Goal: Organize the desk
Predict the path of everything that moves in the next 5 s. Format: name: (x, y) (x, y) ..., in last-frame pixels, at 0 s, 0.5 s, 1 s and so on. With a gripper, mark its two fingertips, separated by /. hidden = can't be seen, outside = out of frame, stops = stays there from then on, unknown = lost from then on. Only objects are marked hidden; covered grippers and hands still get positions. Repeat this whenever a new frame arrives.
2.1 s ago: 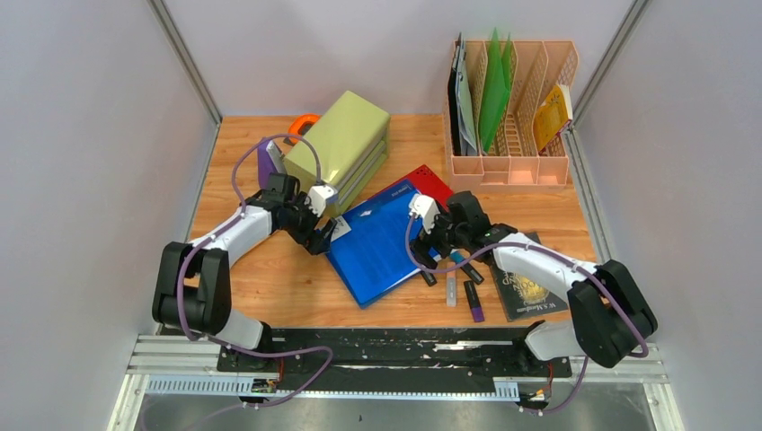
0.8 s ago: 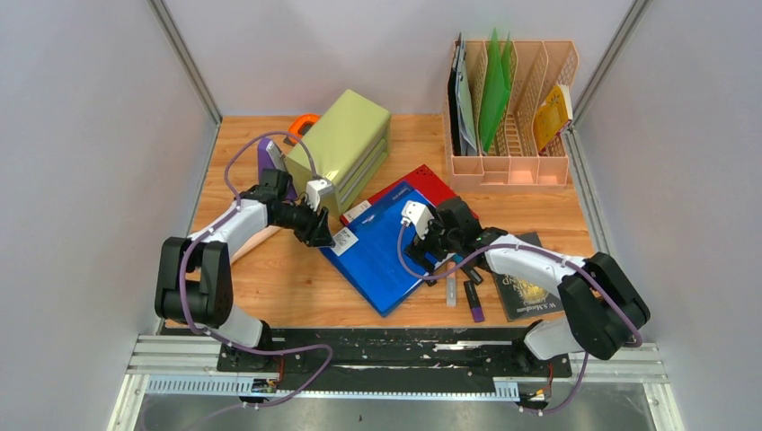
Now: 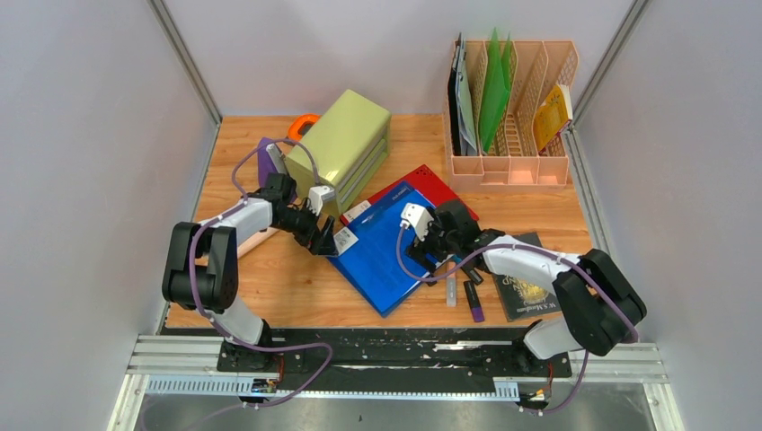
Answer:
blue folder: (388, 248) (388, 248) (391, 249) (393, 251) (386, 241) (367, 238) (363, 242) (375, 247) (382, 245) (389, 232) (394, 229)
robot's left gripper: (323, 240)/(337, 254) (331, 243)/(340, 253) (333, 246)/(338, 251) (335, 249)/(337, 251) (330, 238)/(331, 240) (319, 197)/(319, 199) (328, 196)/(329, 197) (338, 208)/(338, 208) (337, 202)/(338, 210) (348, 177)/(351, 216) (356, 206)/(356, 218)
robot's right gripper: (415, 260)/(429, 234) (415, 258)/(428, 233) (415, 258)/(428, 232) (418, 256)/(431, 230) (424, 221)/(442, 193) (424, 189)/(444, 156) (415, 211)/(427, 174) (402, 229)/(406, 194) (407, 229)/(407, 226) (405, 220)/(405, 215) (409, 215)/(409, 211)

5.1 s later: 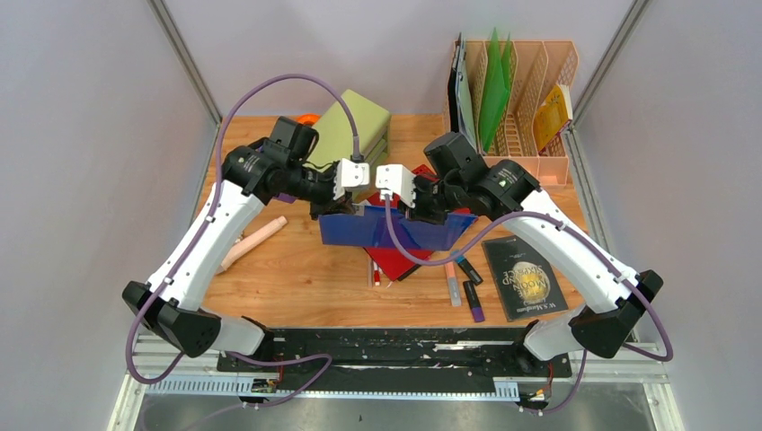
blue folder: (395, 229) (384, 195) (404, 141) (402, 124) (404, 134) (414, 148) (421, 151) (433, 142) (462, 121) (512, 86) (563, 50)
robot's left gripper: (356, 213)/(356, 213) (350, 187)/(350, 187) (353, 139)/(353, 139) (384, 140)/(384, 140) (394, 157)/(394, 157) (414, 176)/(414, 176) (419, 186)/(419, 186) (428, 196)/(428, 204) (429, 191)/(429, 218) (399, 168)/(407, 199) (363, 144)/(382, 176)
robot's right gripper: (410, 216)/(410, 211) (413, 162)/(437, 129) (446, 106)/(480, 95) (468, 128)/(483, 142) (465, 129)/(473, 144) (459, 139)/(466, 156) (460, 146)/(464, 155) (469, 150)/(469, 152) (495, 128)/(496, 129) (550, 74)/(553, 74) (593, 38)/(597, 37)

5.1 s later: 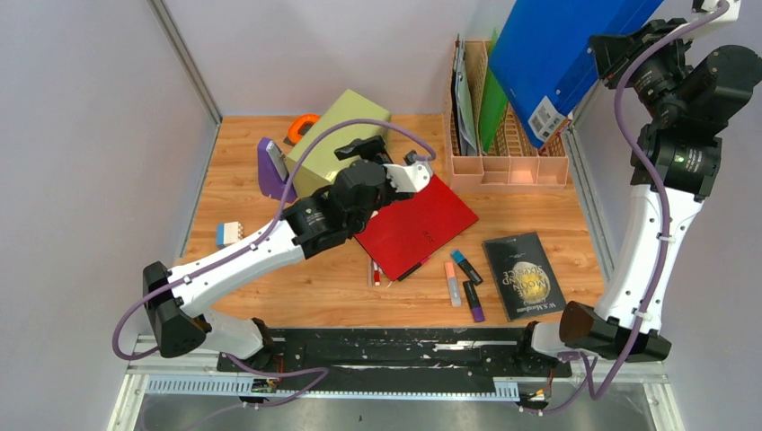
blue folder: (569, 45) (573, 41) (576, 36) (555, 51) (534, 67) (522, 73) (518, 72) (513, 73) (507, 80) (504, 90) (505, 91)
robot's left gripper: (360, 141)/(380, 174) (353, 139)/(376, 172) (354, 136)/(378, 169) (356, 134)/(379, 166) (364, 139)/(384, 172) (367, 142)/(386, 175) (370, 147)/(388, 179) (372, 150)/(389, 182) (375, 151)/(391, 183) (374, 159)/(390, 191) (376, 177)/(392, 209)
robot's right gripper: (597, 36)/(602, 36) (622, 24)/(627, 25) (605, 15)/(610, 15) (567, 21)/(571, 21) (541, 45)/(546, 45) (520, 83)/(524, 83) (521, 75)/(525, 75) (516, 78)/(520, 77) (508, 95)/(512, 94) (495, 101)/(529, 97) (505, 103)/(546, 91)

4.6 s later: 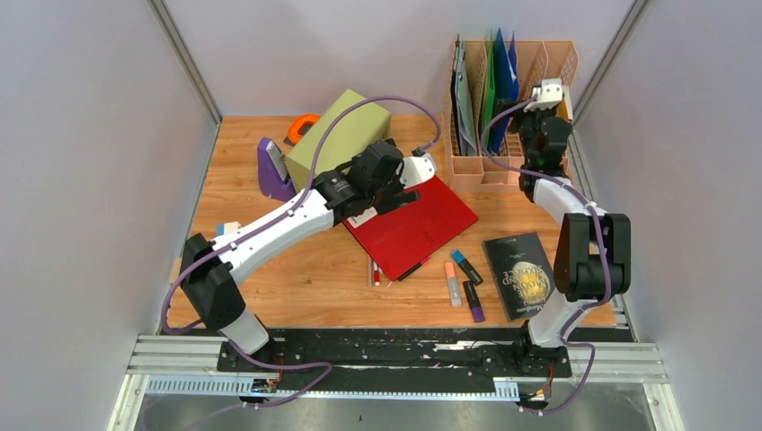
robot's left gripper: (373, 160)/(390, 192) (375, 178)/(392, 209) (384, 186)/(399, 213) (384, 185)/(401, 206) (380, 186)/(399, 205) (382, 187)/(402, 204) (385, 192)/(405, 208) (387, 191)/(406, 205) (388, 190)/(407, 199) (391, 188)/(408, 194) (402, 177)/(416, 183)
robot's right gripper: (496, 99)/(530, 96) (504, 107)/(545, 94) (459, 211)/(480, 187) (448, 240)/(466, 216) (451, 238)/(471, 219) (451, 245)/(467, 232) stops

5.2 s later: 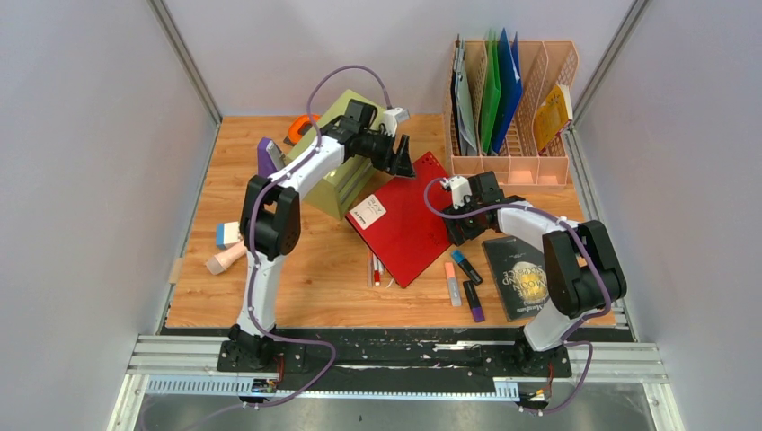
red folder: (412, 219) (398, 221) (390, 221) (390, 221) (391, 220) (391, 219) (392, 219) (392, 219) (392, 218) (393, 217) (402, 203)
robot's left gripper: (406, 173)/(419, 179) (415, 169)/(425, 175) (431, 210)/(441, 216) (414, 202)/(428, 216) (369, 209)/(379, 237) (345, 203)/(349, 235) stops
robot's right gripper: (448, 241)/(462, 232) (448, 242)/(463, 233) (438, 234)/(452, 224) (449, 232)/(468, 227) (437, 225)/(451, 229) (433, 218)/(442, 223) (432, 214)/(441, 219) (435, 221)/(442, 231) (431, 218)/(436, 230) (422, 219)/(425, 227) (425, 210)/(425, 211)

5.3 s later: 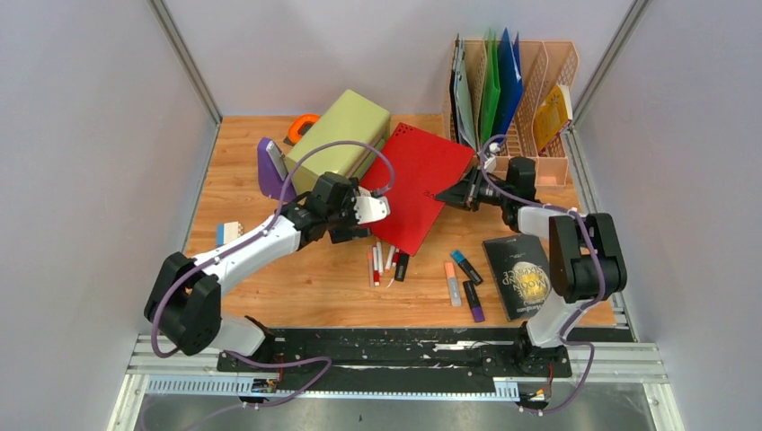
red folder: (412, 188) (424, 170) (424, 184) (423, 191) (421, 194) (416, 194) (384, 176) (375, 142) (381, 127) (389, 132) (387, 138)
robot's left gripper: (340, 195)/(348, 226) (356, 156)/(373, 190) (354, 135)/(375, 160) (370, 139)/(385, 159) (389, 145)/(391, 153) (390, 147)/(391, 151) (358, 135)/(363, 137) (339, 106)/(344, 105) (346, 86)/(351, 83) (357, 89)/(362, 86) (356, 102)/(361, 98)
robot's right gripper: (436, 196)/(436, 197) (455, 188)/(456, 187) (461, 199)/(461, 198) (460, 206)/(460, 205) (459, 208)/(459, 208) (458, 204)/(461, 194) (464, 163)/(480, 145) (437, 141)/(457, 119) (380, 148)/(407, 119) (359, 156)/(386, 124) (366, 145)/(378, 128)

